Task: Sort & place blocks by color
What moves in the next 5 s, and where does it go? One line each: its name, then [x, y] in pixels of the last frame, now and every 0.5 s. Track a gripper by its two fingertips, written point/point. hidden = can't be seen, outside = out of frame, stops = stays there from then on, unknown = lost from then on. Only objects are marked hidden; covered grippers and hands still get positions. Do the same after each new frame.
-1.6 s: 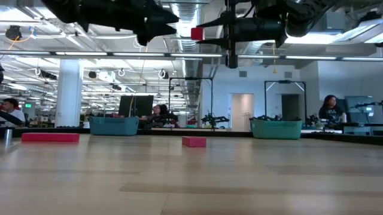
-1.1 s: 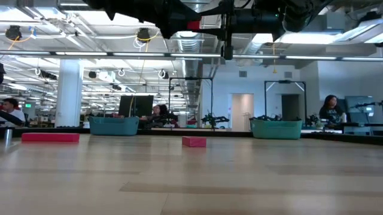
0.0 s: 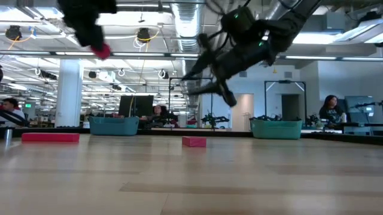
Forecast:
short red rectangular block: [194, 142] [194, 142] [194, 142] [188, 136] [186, 141] [155, 139] [155, 139] [154, 139] [152, 128] [156, 72] [151, 32]
robot's left gripper: [107, 55]/[105, 51] outside outside outside outside outside outside outside outside outside [123, 23]/[134, 6]
robot's right gripper: [180, 78]/[187, 92] [173, 105]/[182, 112] [203, 117]/[215, 121] [187, 146]/[210, 152] [207, 150]/[213, 151] [197, 80]/[197, 80] [138, 107]/[146, 110] [156, 146]/[162, 140] [155, 139]/[161, 137] [160, 78]/[165, 79] [155, 36]/[158, 35]

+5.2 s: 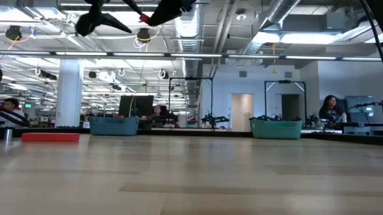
short red rectangular block: [147, 20] [156, 32] [129, 46] [108, 57] hidden hidden hidden hidden hidden hidden hidden
robot's left gripper: [131, 30]/[141, 15] [157, 42]/[163, 32] [153, 49]/[155, 47] [104, 61]/[106, 60] outside outside outside [37, 45]/[35, 37] [62, 44]/[60, 39] [58, 50]/[55, 47] [57, 51]/[54, 48]
robot's right gripper: [150, 26]/[153, 26] [157, 35]/[160, 32] [171, 47]/[176, 48] [201, 27]/[207, 35] [202, 10]/[209, 24] [199, 11]/[204, 30] outside/[201, 16] [161, 9]/[171, 34] [96, 67]/[112, 85] [64, 111]/[81, 116] [59, 144]/[74, 146]

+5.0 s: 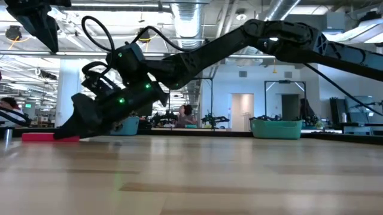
long flat red block: [50, 137] [91, 105] [132, 76] [170, 59] [191, 33] [197, 10] [195, 7] [193, 12] [185, 19] [160, 39] [98, 59]
robot's left gripper: [57, 51]/[54, 48] [69, 50]/[71, 48] [91, 39]/[95, 32] [109, 32]/[114, 23] [157, 30]/[162, 19] [175, 16]/outside [191, 14]/outside [191, 11]/[191, 8] [183, 26]/[184, 24] [158, 35]/[159, 34] [101, 60]/[101, 58]
robot's right gripper: [59, 144]/[74, 146] [92, 127]/[97, 128] [143, 63]/[145, 64] [174, 60]/[176, 62] [199, 21]/[203, 25] [203, 11]/[207, 15] [201, 8]/[204, 10] [202, 10]/[205, 11] [203, 45]/[216, 49] [200, 59]/[214, 66] [215, 39]/[227, 47]

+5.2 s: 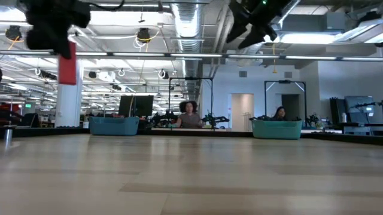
long flat red block: [67, 63] [23, 67] [5, 67] [4, 64] hidden hidden hidden hidden hidden hidden hidden
robot's left gripper: [71, 60]/[72, 58] [22, 68]/[23, 66] [6, 63]/[6, 61] outside outside outside [137, 13]/[140, 5] outside [150, 19]/[150, 19] [135, 37]/[135, 37] [127, 56]/[127, 56]
robot's right gripper: [224, 41]/[236, 47] [239, 60]/[250, 65] [232, 61]/[244, 69] [219, 44]/[231, 55] [226, 45]/[237, 55] [252, 31]/[258, 43] outside outside outside [299, 16]/[298, 17] [299, 39]/[298, 40]

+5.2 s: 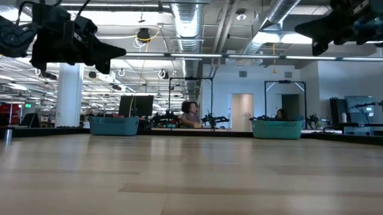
robot's left gripper: [126, 52]/[126, 52] [119, 52]/[119, 52] [113, 36]/[113, 36] [111, 39]/[111, 39] [111, 31]/[111, 31] [114, 52]/[114, 52] [106, 43]/[106, 43] [104, 37]/[104, 37] [99, 23]/[99, 23] [101, 52]/[101, 52] [102, 50]/[102, 50]
robot's right gripper: [295, 29]/[295, 29] [295, 39]/[295, 39] [299, 29]/[299, 30] [301, 30]/[301, 30] [301, 30]/[301, 30] [316, 20]/[316, 21] [318, 26]/[318, 26] [315, 33]/[314, 33] [330, 22]/[329, 22] [331, 33]/[330, 34] [359, 22]/[357, 22]

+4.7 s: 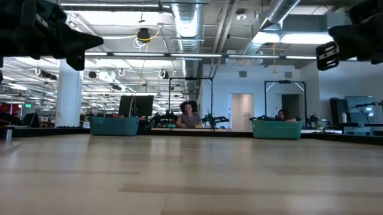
robot's left gripper: [102, 41]/[102, 41] [99, 24]/[99, 24] [102, 53]/[102, 53] [104, 57]/[104, 57] stops
robot's right gripper: [331, 34]/[330, 34] [365, 19]/[363, 19] [345, 28]/[343, 29] stops

